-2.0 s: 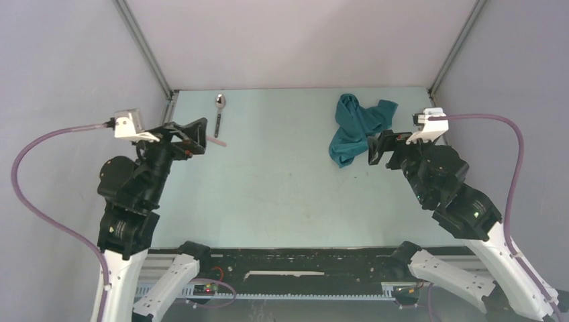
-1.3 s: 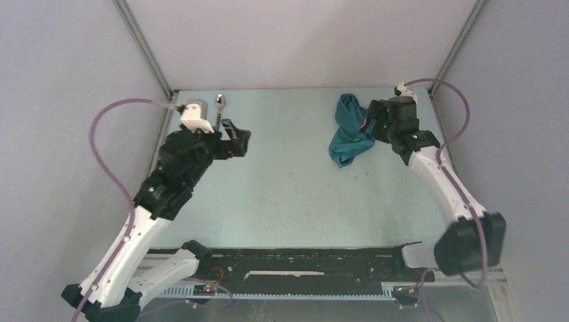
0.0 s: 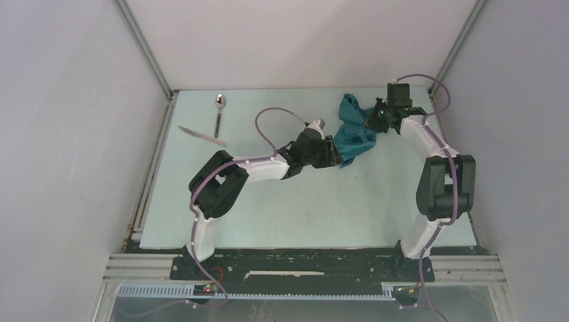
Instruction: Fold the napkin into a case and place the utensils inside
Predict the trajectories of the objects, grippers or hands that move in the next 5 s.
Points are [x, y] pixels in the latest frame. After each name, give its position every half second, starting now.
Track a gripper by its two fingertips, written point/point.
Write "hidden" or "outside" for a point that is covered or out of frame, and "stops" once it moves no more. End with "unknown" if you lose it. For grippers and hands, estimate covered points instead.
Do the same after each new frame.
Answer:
teal cloth napkin: [357, 129] [358, 130] [357, 135] [345, 167] [328, 181] [320, 182] [326, 172] [329, 165] stops
robot's left gripper: [333, 161]/[343, 160] [339, 167]/[346, 164] [306, 161]/[306, 161] [252, 144]/[252, 144] [218, 139]/[218, 139] [236, 108]/[236, 108] [265, 88]/[277, 92] [238, 121]/[264, 123] [278, 186]/[299, 184] [280, 179]/[300, 177] [280, 176]/[300, 174]
robot's right gripper: [364, 126]/[364, 126] [366, 125]/[366, 125] [391, 112]/[391, 112] [422, 117]/[422, 117] [428, 148]/[428, 148] [411, 122]/[411, 122] [382, 97]/[387, 103] [374, 120]/[388, 128] [394, 182]/[408, 201] [375, 192]/[389, 209] [364, 175]/[381, 190]

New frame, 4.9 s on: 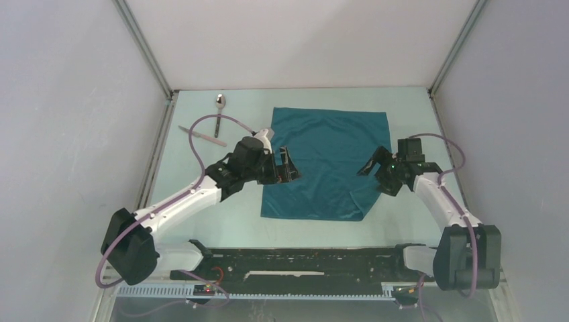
robot's left gripper: [280, 177]/[300, 174] [280, 176]/[300, 174] [278, 173]/[298, 172] [276, 175]/[296, 173] [275, 176]/[295, 175] [274, 175]/[294, 173] [274, 175]/[294, 173] [270, 179]/[290, 177] [258, 199]/[277, 194] [254, 199]/[274, 196] [252, 199]/[273, 196]
robot's right gripper: [360, 174]/[377, 188] [359, 185]/[372, 193] [352, 191]/[358, 193] [360, 192]/[360, 192] [358, 195]/[368, 198] [354, 194]/[358, 195] [366, 194]/[366, 194] [396, 201]/[407, 213] [400, 216]/[403, 221] [397, 214]/[402, 221] [396, 213]/[403, 221]

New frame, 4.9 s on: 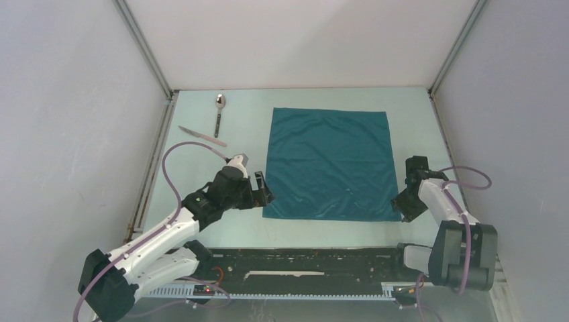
teal cloth napkin: [331, 165] [331, 165] [330, 165] [330, 165] [330, 165] [330, 165] [330, 165] [330, 164] [341, 149] [349, 161] [349, 177]
robot's left gripper: [252, 199]/[273, 196] [251, 199]/[272, 196] [249, 199]/[268, 194] [259, 214]/[274, 206] [257, 220]/[273, 210] [260, 218]/[271, 209] [264, 217]/[271, 210] [269, 210]/[269, 210] [279, 155]/[279, 155] [262, 110]/[262, 110] [305, 76]/[305, 76]
robot's right gripper: [396, 212]/[404, 220] [395, 215]/[401, 220] [395, 210]/[395, 210] [392, 206]/[392, 206] [391, 205]/[391, 205] [389, 203]/[389, 203] [389, 203]/[389, 203] [387, 202]/[387, 202] [403, 171]/[403, 171] [451, 159]/[451, 159] [445, 135]/[445, 135]

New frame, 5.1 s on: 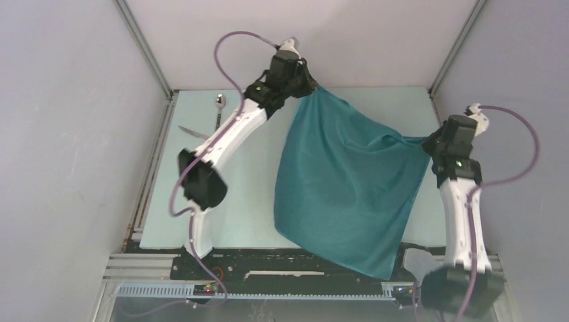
teal cloth napkin: [349, 181] [352, 154] [349, 154] [346, 159] [344, 164] stops
robot's left gripper: [317, 83]/[317, 83] [321, 86]/[321, 86] [314, 87]/[314, 87] [292, 127]/[292, 127] [282, 152]/[282, 152] [278, 155]/[278, 155] [277, 157]/[277, 157] [278, 158]/[278, 158] [278, 160]/[278, 160] [280, 153]/[280, 153] [278, 157]/[278, 157]
robot's right gripper: [431, 141]/[431, 141] [429, 132]/[429, 132] [419, 135]/[419, 135] [397, 169]/[397, 169] [395, 192]/[395, 192] [389, 201]/[389, 201] [389, 205]/[389, 205] [392, 208]/[392, 208] [391, 211]/[391, 211] stops

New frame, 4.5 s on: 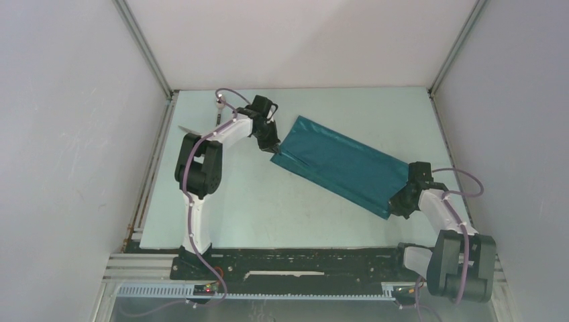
robot's left gripper: [280, 152]/[280, 152] [278, 157]/[278, 157] [278, 157]/[278, 157] [274, 159]/[278, 158] [267, 149]/[276, 147] [274, 159]/[282, 157] [268, 157]/[278, 155] [287, 152]/[300, 150] [295, 157]/[307, 156] [299, 133]/[313, 126] [313, 117]/[320, 107]
robot's right gripper: [390, 211]/[390, 211] [388, 211]/[388, 211] [388, 212]/[388, 212] [387, 211]/[390, 214] [380, 200]/[388, 209] [378, 202]/[386, 210] [382, 201]/[391, 212] [396, 192]/[403, 201] [393, 192]/[403, 198] [374, 152]/[389, 166] [373, 138]/[380, 154]

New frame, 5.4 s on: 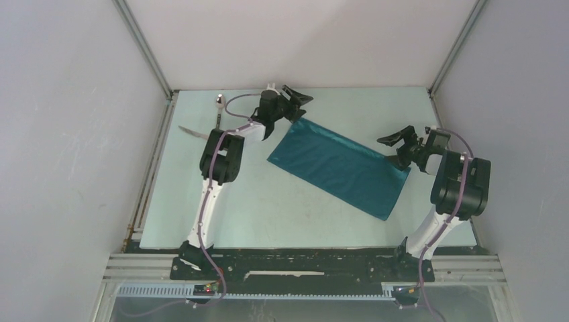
teal cloth napkin: [340, 166] [340, 166] [340, 166] [340, 166] [340, 166] [340, 166] [340, 166] [339, 166] [345, 169] [340, 165] [328, 158]
robot's left gripper: [306, 111]/[312, 98] [303, 120]/[309, 105] [303, 117]/[309, 101] [298, 116]/[310, 101] [284, 123]/[297, 111] [275, 138]/[291, 133] [269, 142]/[285, 136] stops
robot's right gripper: [379, 140]/[385, 156] [381, 142]/[387, 158] [396, 146]/[400, 163] [407, 147]/[422, 165] [393, 179]/[407, 192] [388, 190]/[399, 199] [391, 192]/[398, 197] [392, 192]/[392, 192] [398, 197]/[398, 197] [387, 184]/[387, 184] [331, 151]/[331, 151]

